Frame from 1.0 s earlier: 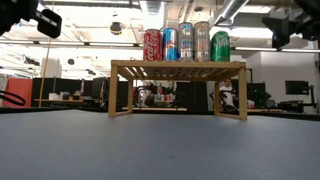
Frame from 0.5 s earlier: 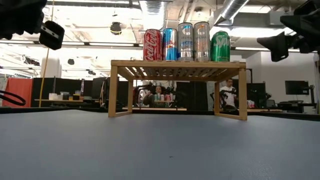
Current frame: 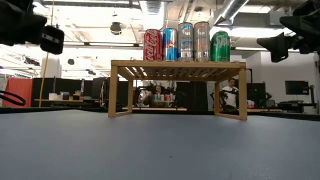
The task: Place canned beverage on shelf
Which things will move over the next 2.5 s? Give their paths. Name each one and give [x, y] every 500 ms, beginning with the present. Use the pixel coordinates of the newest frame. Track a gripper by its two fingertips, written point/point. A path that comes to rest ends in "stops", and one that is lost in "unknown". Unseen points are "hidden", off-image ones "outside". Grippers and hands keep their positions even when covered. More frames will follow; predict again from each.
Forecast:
robot's left gripper: [43, 19]/[43, 19] [43, 32]/[43, 32] stops

